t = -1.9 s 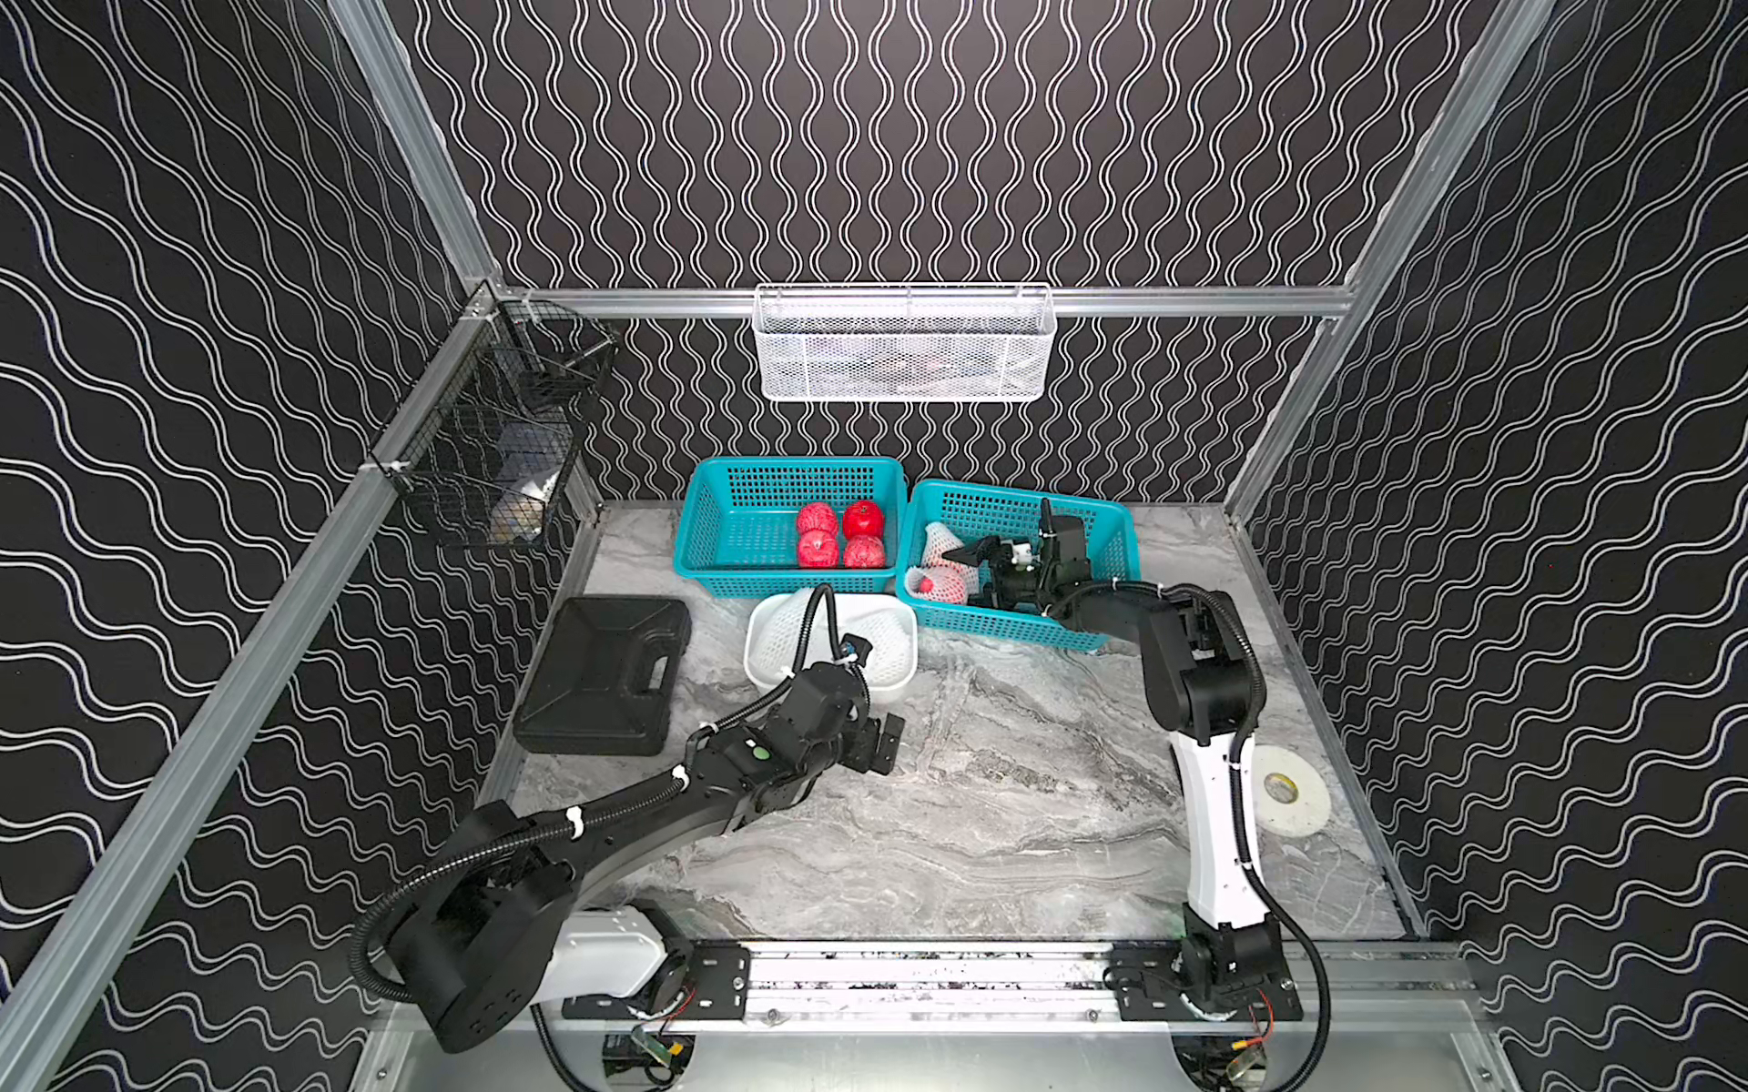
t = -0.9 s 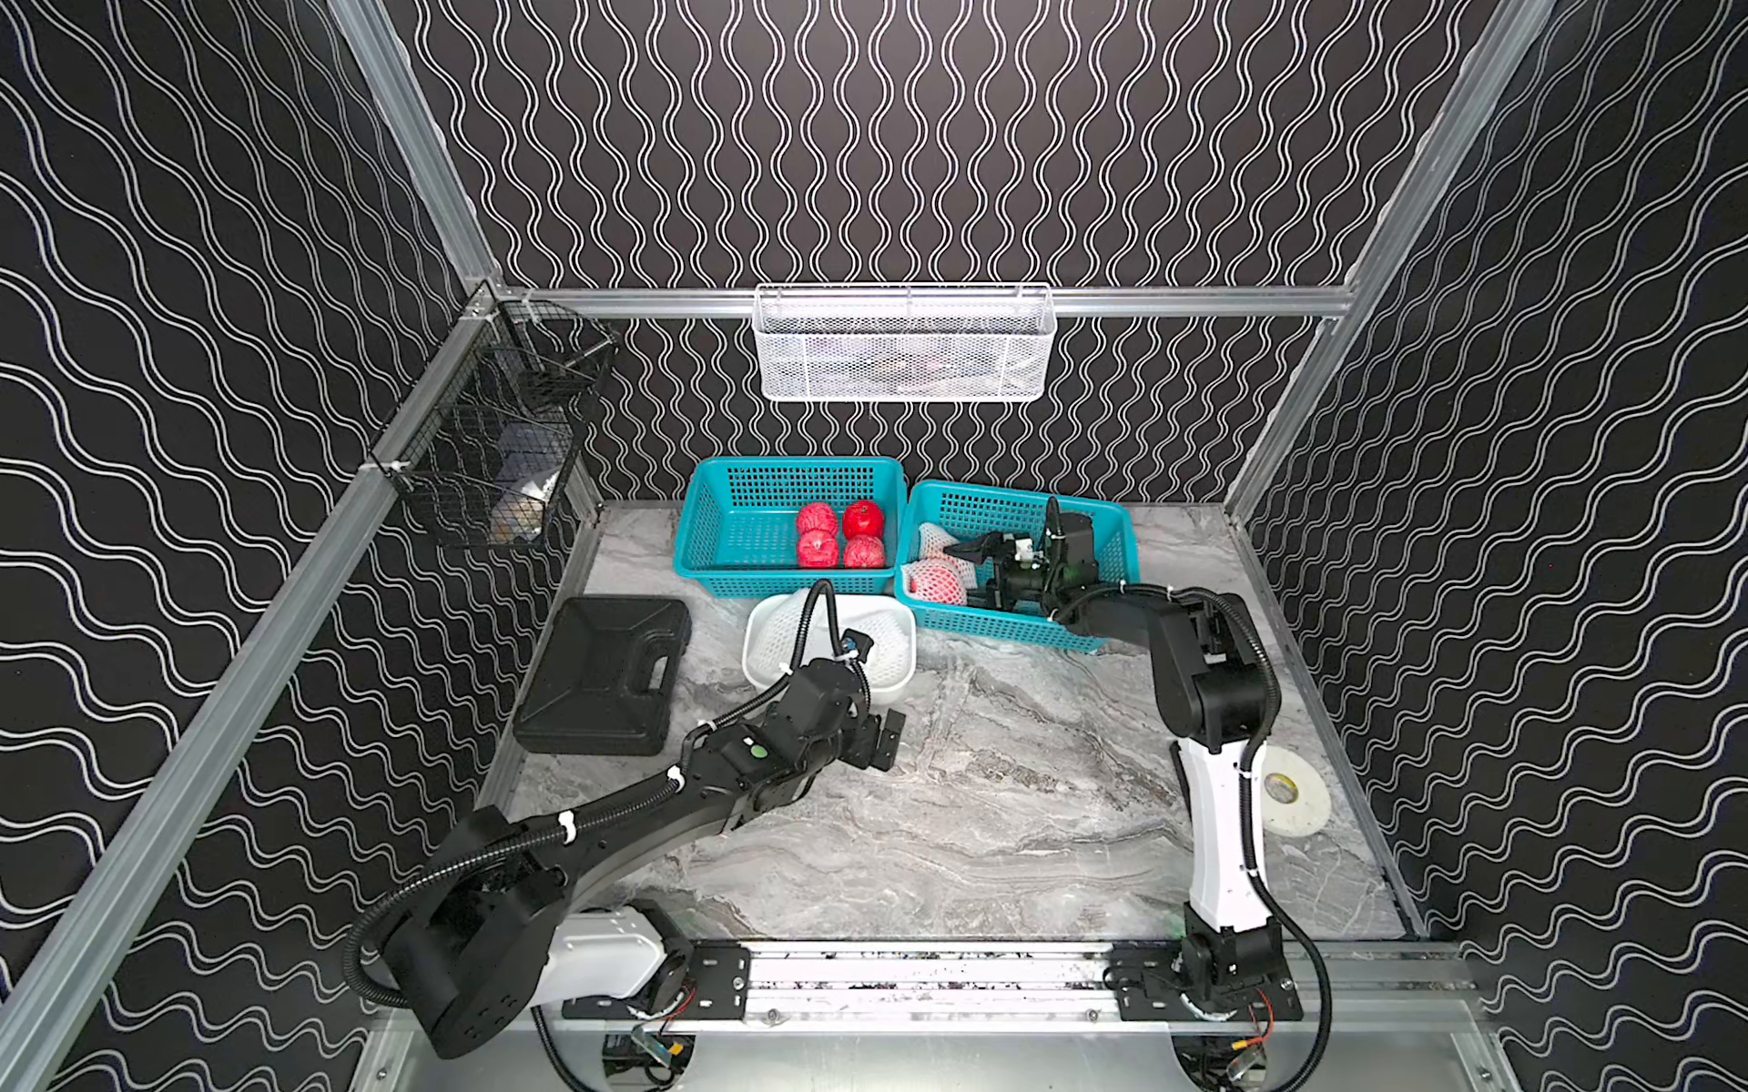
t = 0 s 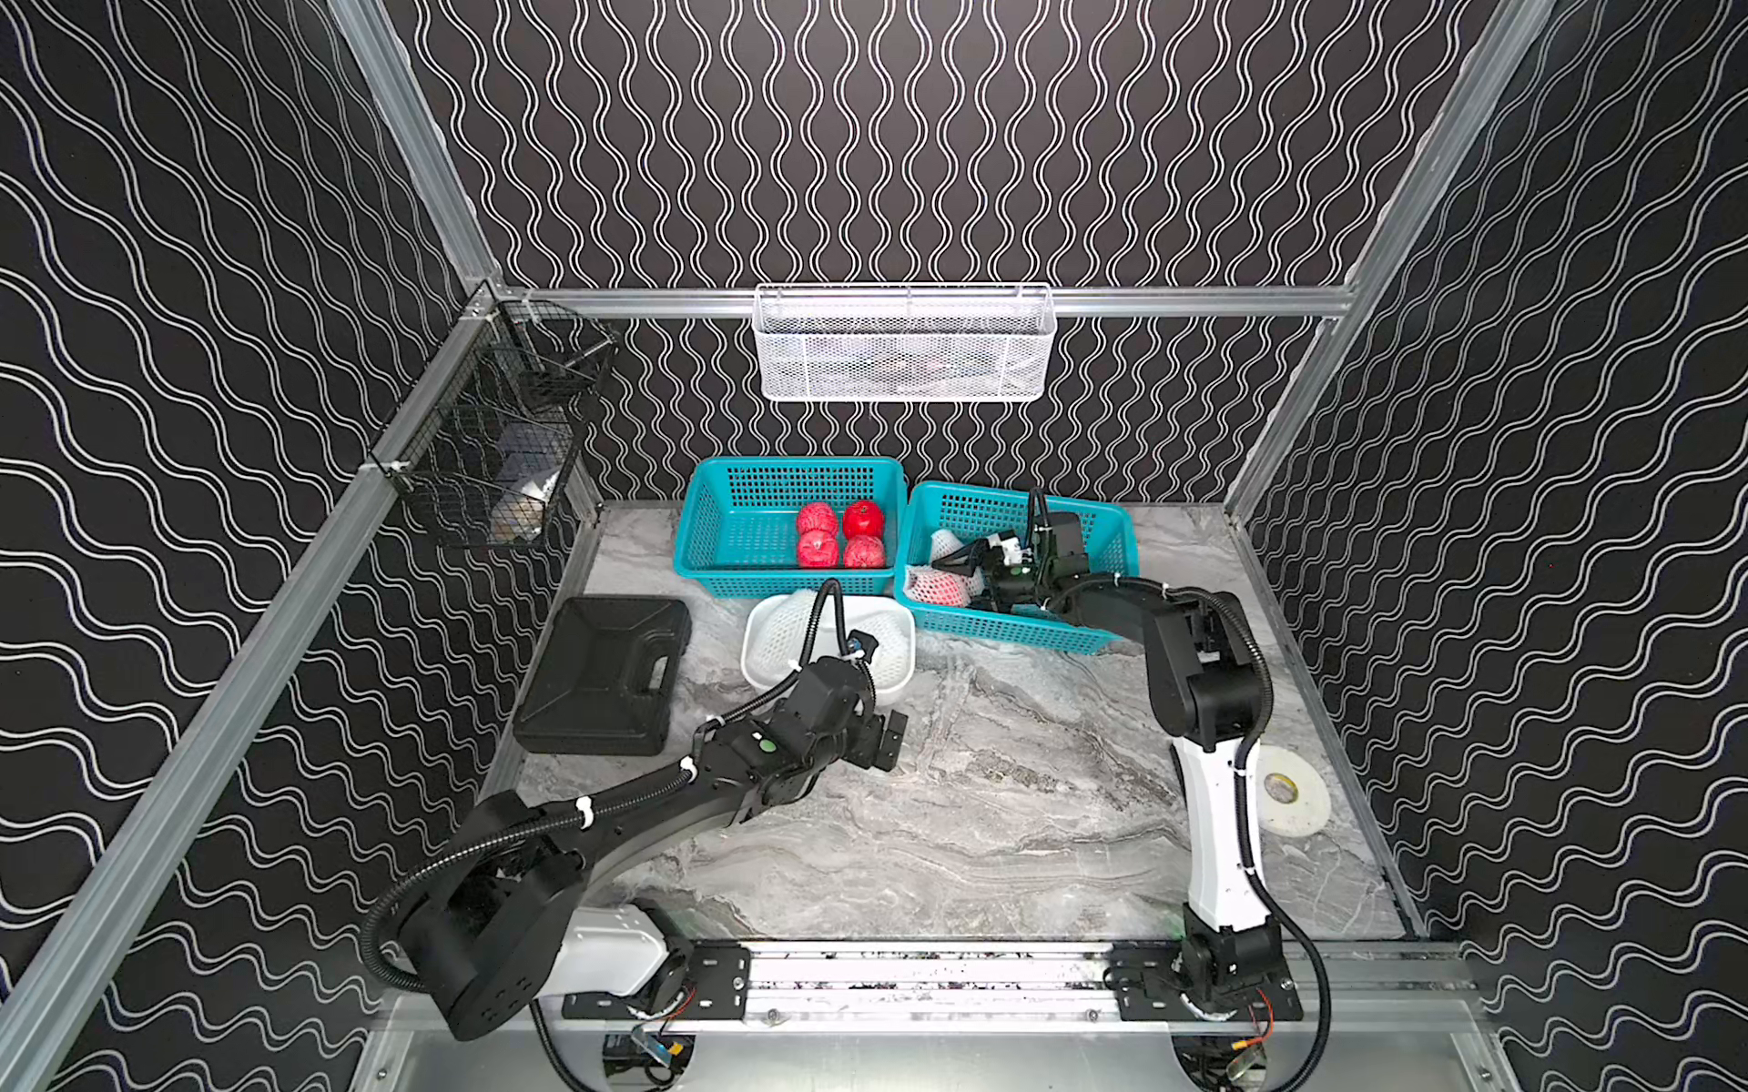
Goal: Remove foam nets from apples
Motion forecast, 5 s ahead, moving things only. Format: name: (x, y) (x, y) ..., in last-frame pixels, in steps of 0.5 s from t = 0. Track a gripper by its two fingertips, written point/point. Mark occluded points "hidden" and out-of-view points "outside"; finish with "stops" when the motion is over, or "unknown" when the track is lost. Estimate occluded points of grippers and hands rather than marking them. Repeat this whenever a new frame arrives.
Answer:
red apple: (934, 590) (934, 589) (934, 587) (952, 568) (958, 582) (947, 673) (937, 764) (934, 764) (931, 756) stops
white foam net: (937, 587) (937, 588) (937, 584) (949, 564) (953, 577) (945, 671) (937, 764) (934, 764) (931, 756) stops
robot's left gripper: (841, 697)/(905, 722) (843, 698)/(906, 724) (841, 693)/(904, 720) (837, 682)/(902, 708) (825, 677)/(892, 704) (806, 692)/(873, 715) (822, 716)/(882, 741) (863, 751)/(913, 784) (884, 758)/(928, 797) stops
robot's right gripper: (933, 564)/(947, 604) (931, 572)/(944, 606) (938, 563)/(948, 595) (949, 539)/(958, 571) (967, 505)/(976, 536) (945, 660)/(975, 667) (932, 747)/(964, 746) (926, 745)/(963, 743) (939, 715)/(982, 709) (950, 726)/(989, 711) (953, 721)/(991, 703)

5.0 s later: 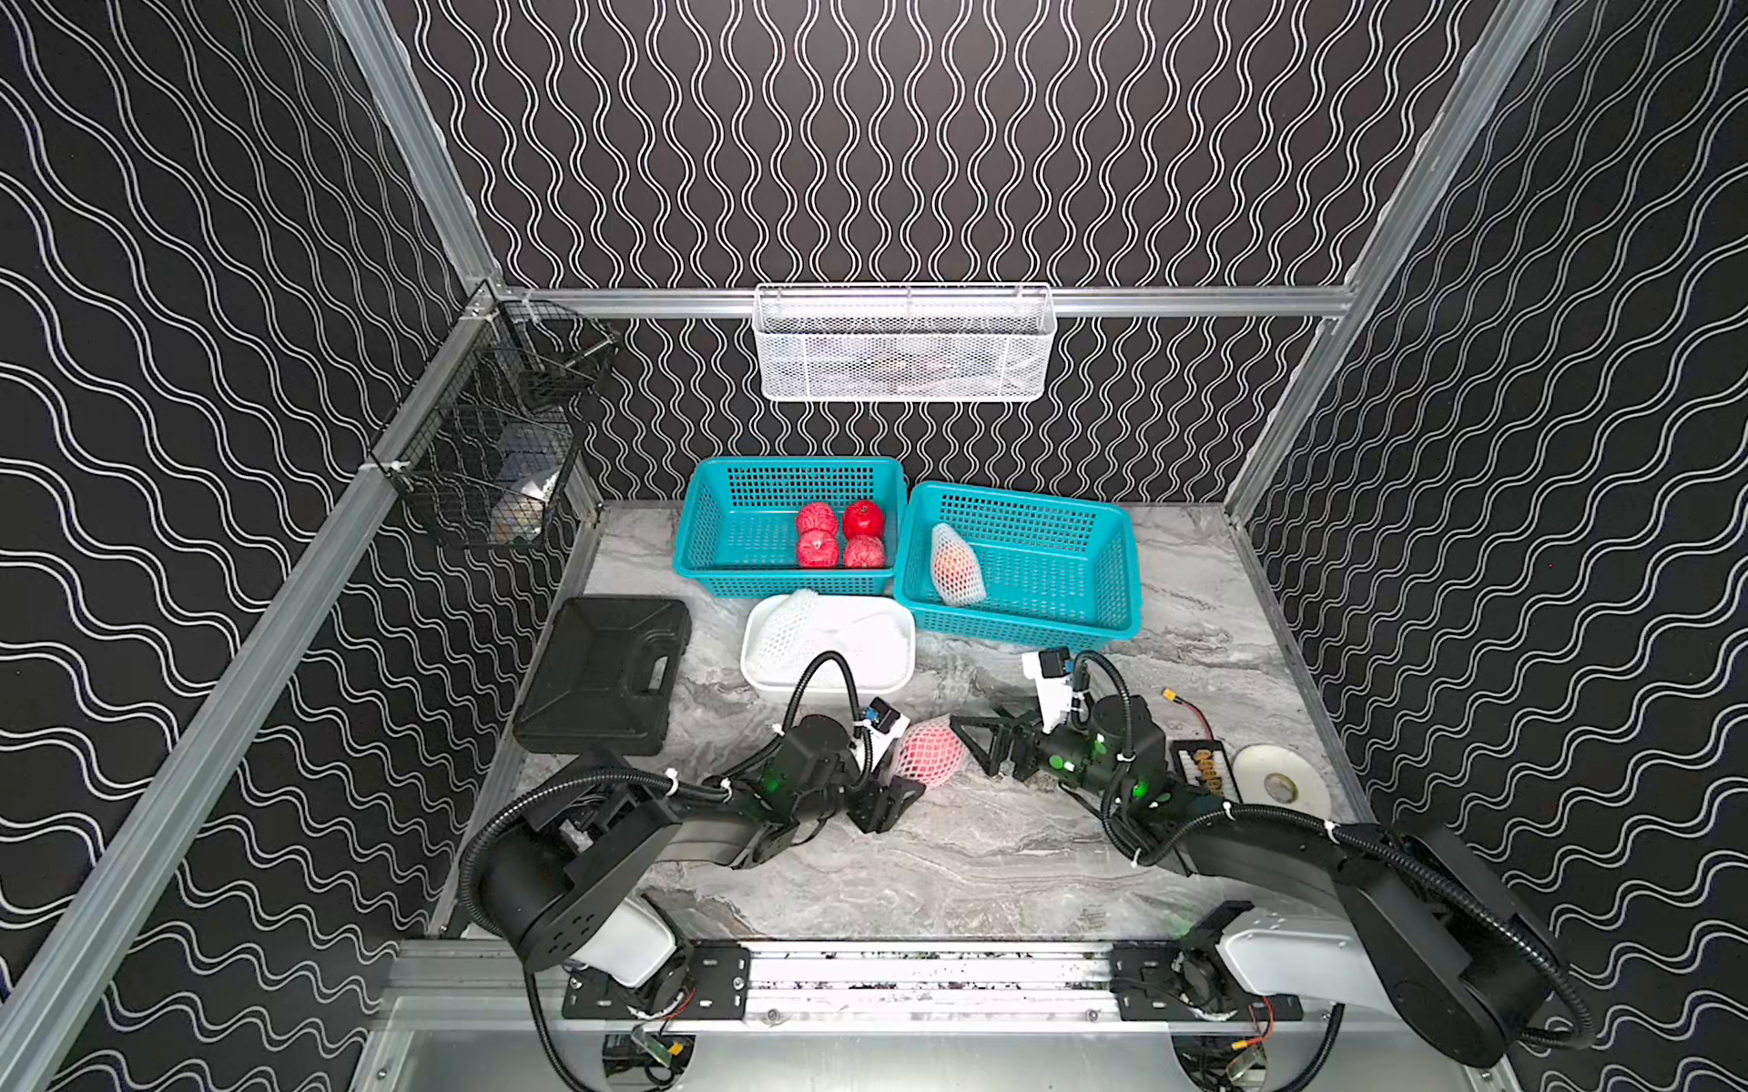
red apple: (929, 751) (927, 751) (924, 741) (915, 738) (901, 769) (897, 769) (900, 766) (896, 762) (897, 759) (904, 748) (882, 737)
white foam net: (929, 751) (927, 751) (924, 741) (915, 738) (901, 767) (897, 767) (901, 765) (899, 759) (900, 757) (904, 745) (885, 734)
robot's left gripper: (894, 762)/(924, 791) (899, 767)/(914, 781) (904, 759)/(906, 760) (898, 758)/(900, 759) (889, 771)/(894, 774) (876, 727)/(915, 754) (841, 723)/(900, 762) (866, 726)/(920, 768) (881, 730)/(918, 759) (907, 722)/(911, 725) (907, 709)/(910, 711)
robot's right gripper: (953, 721)/(991, 703) (960, 716)/(1000, 698) (966, 710)/(1008, 693) stops

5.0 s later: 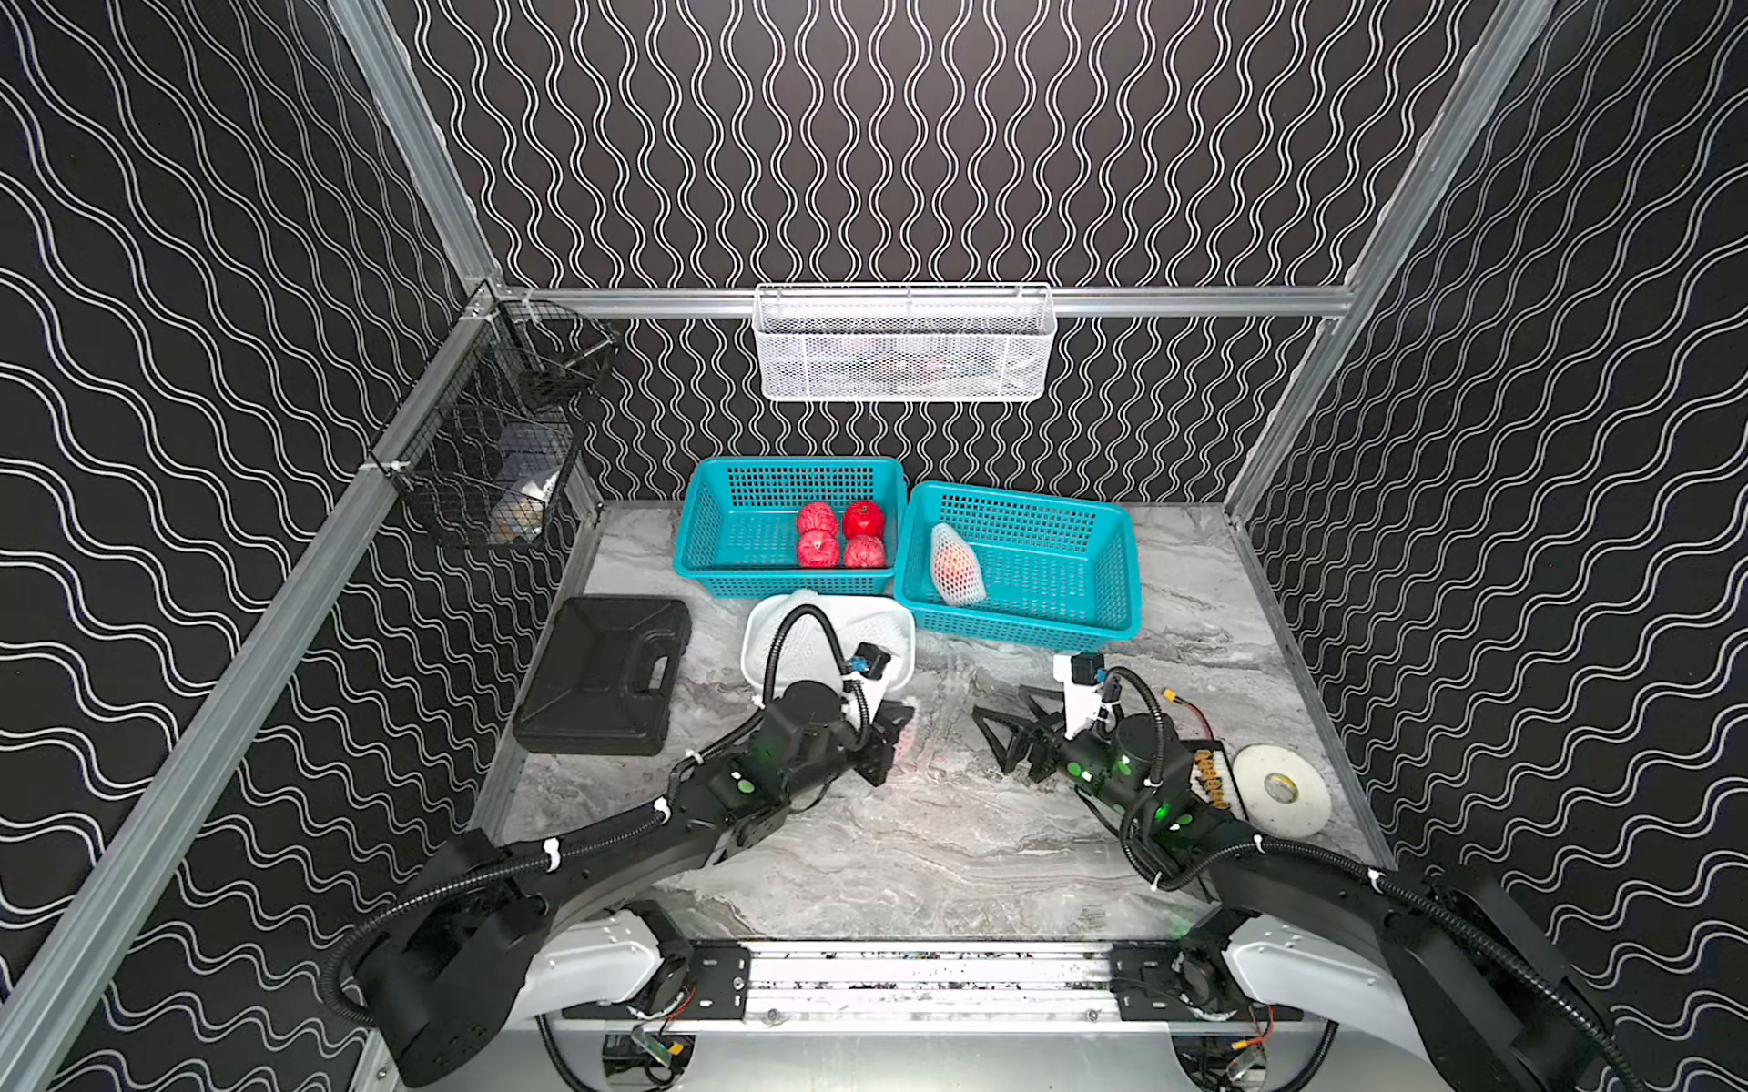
white foam net: (885, 734) (896, 748) (890, 703) (869, 640) (860, 635) (858, 640) (853, 639) (850, 641) stops
robot's left gripper: (907, 709)/(910, 711) (902, 719)/(905, 721) (904, 683)/(908, 685) (863, 593)/(866, 593) (833, 603)/(836, 602) (814, 612)/(840, 609) (775, 615)/(829, 612) (785, 612)/(830, 615) (803, 635)/(834, 638) (816, 651)/(846, 655) (805, 638)/(850, 642)

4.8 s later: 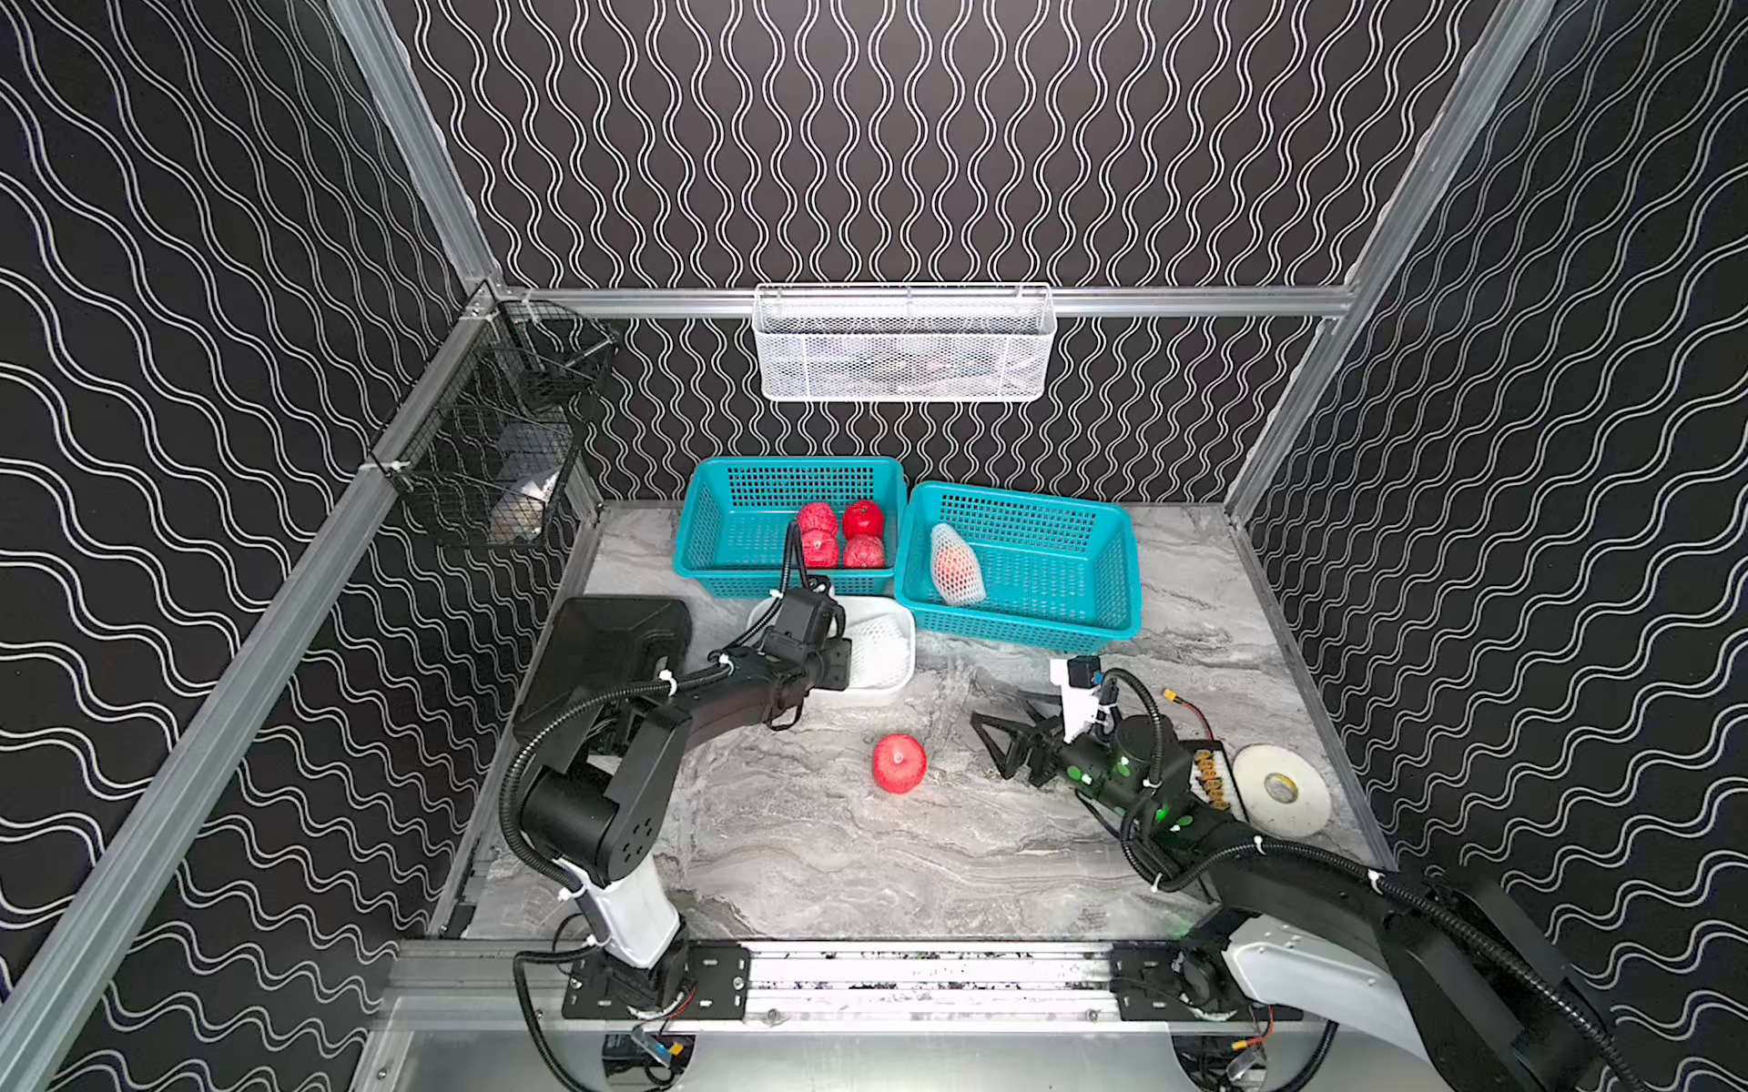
red apple: (899, 762) (899, 762) (899, 762) (900, 762) (903, 758) (891, 698) (817, 565) hidden hidden hidden (822, 530)
robot's left gripper: (812, 651)/(845, 654) (793, 618)/(860, 624) (827, 654)/(897, 681) (880, 742)/(938, 784) (881, 740)/(931, 771) (890, 696)/(924, 716) (795, 547)/(834, 550) (798, 526)/(832, 527) (798, 517)/(841, 520) (790, 502)/(850, 505) (797, 509)/(861, 509)
robot's right gripper: (974, 717)/(1017, 697) (975, 716)/(1019, 695) (981, 714)/(1025, 693) (979, 729)/(1021, 700) (975, 729)/(1014, 699) (975, 725)/(1015, 697) (980, 721)/(1021, 694) (986, 718)/(1028, 691) (985, 720)/(1028, 695) (985, 718)/(1029, 693) (986, 626)/(1035, 626)

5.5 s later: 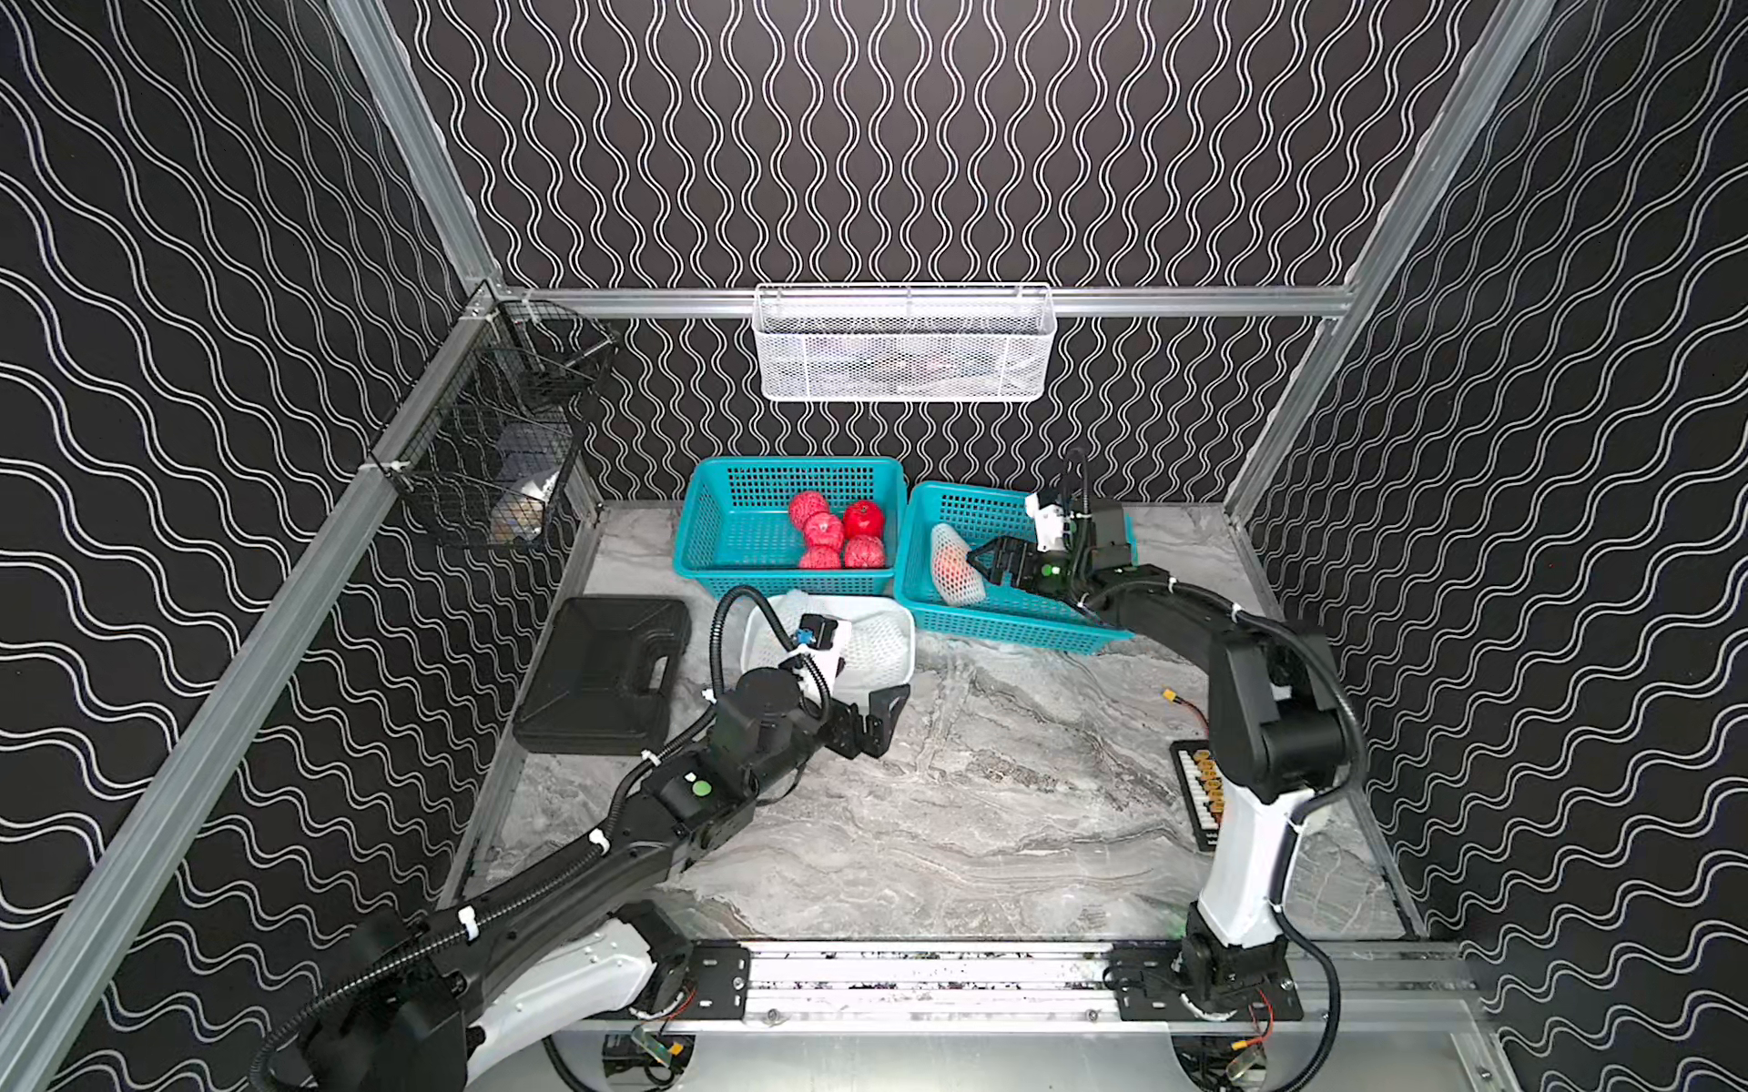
red apple: (959, 573) (959, 573) (959, 573) (959, 572) (968, 562) (976, 566) (964, 656) (952, 745) (949, 778) stops
white foam net: (956, 565) (956, 565) (956, 565) (957, 564) (967, 553) (976, 558) (964, 650) (952, 742) (949, 775) stops
robot's left gripper: (846, 664)/(908, 690) (859, 701)/(915, 735) (862, 702)/(917, 737) (854, 705)/(911, 738) (838, 696)/(899, 728) (833, 705)/(893, 735) (816, 716)/(877, 746) (804, 729)/(866, 757) stops
robot's right gripper: (970, 556)/(1012, 567) (948, 550)/(987, 556) (927, 558)/(965, 560) (929, 558)/(958, 560) (941, 539)/(967, 541) (936, 562)/(961, 560) (927, 759)/(952, 740) (920, 778)/(950, 758) (907, 770)/(951, 744) (911, 733)/(958, 708) (956, 771)/(997, 760)

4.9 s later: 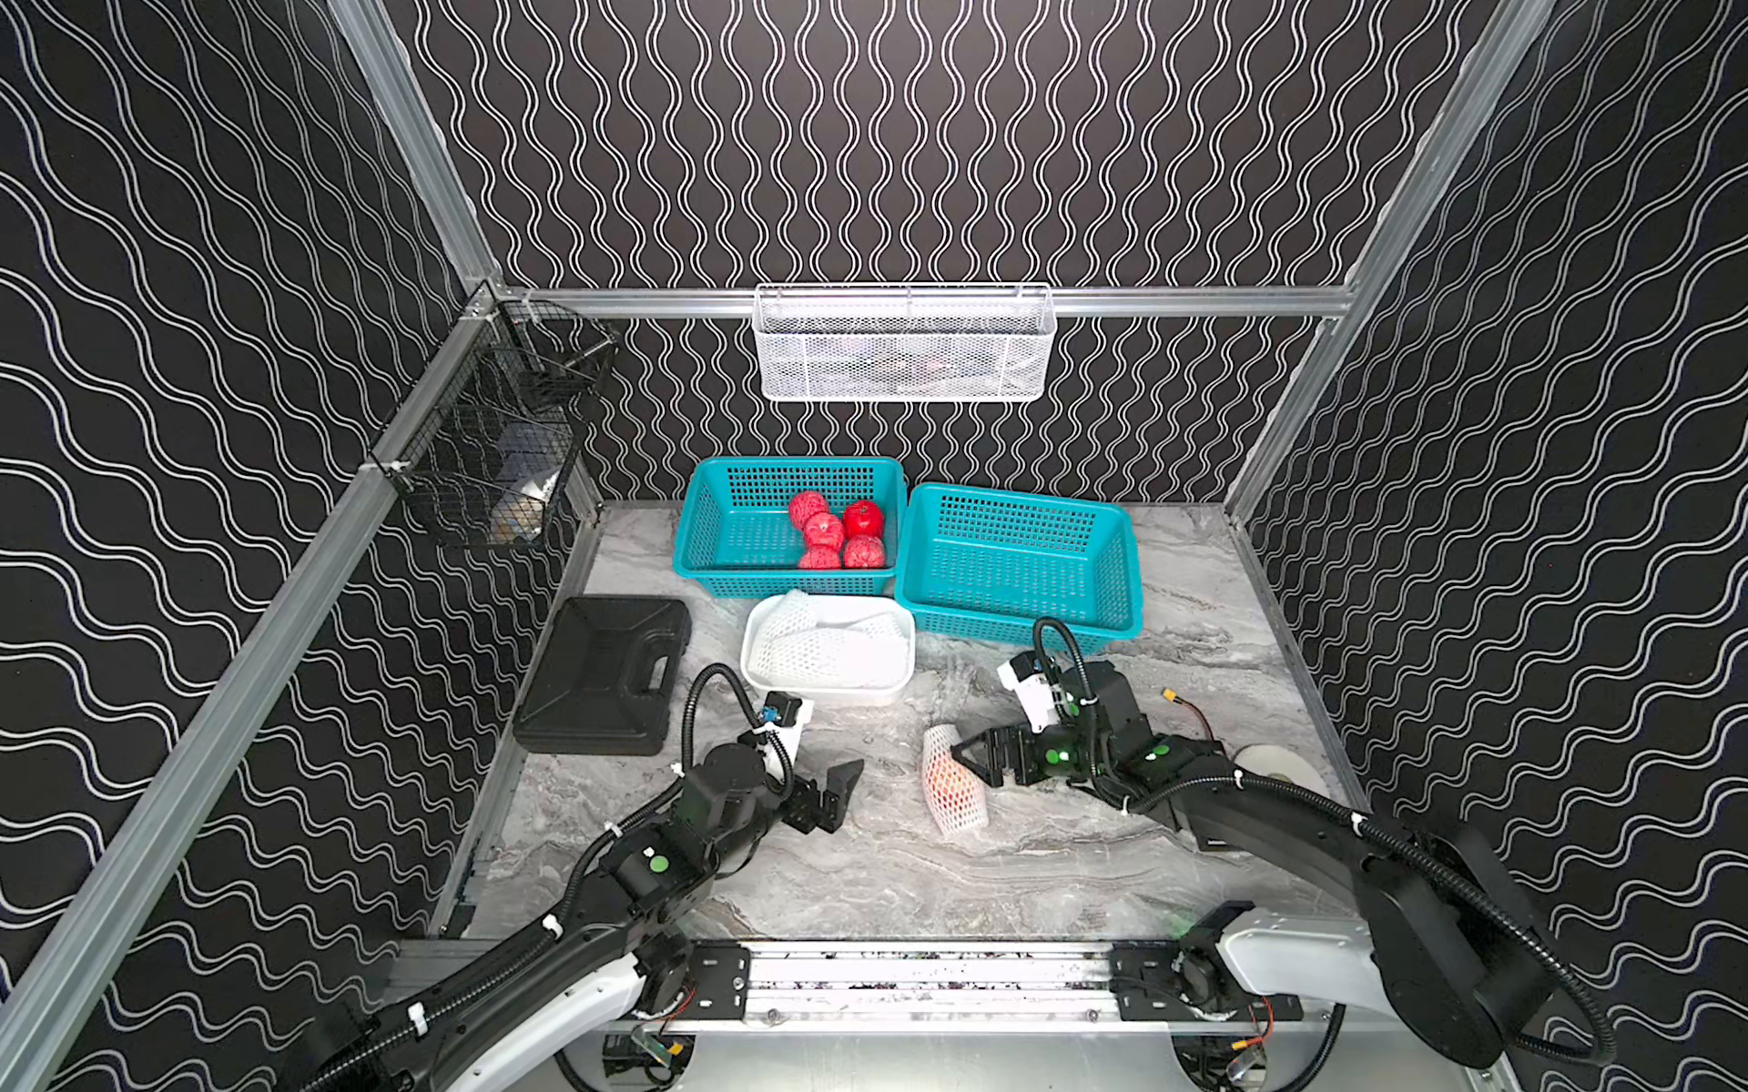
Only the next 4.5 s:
red apple: (953, 786) (951, 782) (945, 777) (939, 770) (933, 772) (929, 775) (914, 775) (885, 788) stops
white foam net: (953, 781) (951, 777) (943, 774) (940, 769) (937, 772) (934, 775) (925, 773) (910, 775) (876, 683) (845, 637)
robot's left gripper: (801, 736)/(862, 766) (804, 741)/(865, 771) (806, 741)/(866, 771) (802, 734)/(864, 765) (795, 734)/(857, 764) (797, 731)/(859, 760) (792, 723)/(856, 751) (787, 718)/(852, 745) (753, 665)/(807, 673) (741, 604)/(780, 601)
robot's right gripper: (953, 753)/(997, 741) (949, 817)/(991, 802) (954, 803)/(977, 797) (949, 773)/(956, 771) (948, 765)/(951, 764) (941, 765)/(944, 764) (928, 764)/(930, 763) (930, 770)/(932, 769) (920, 669)/(922, 668) (852, 624)/(854, 624)

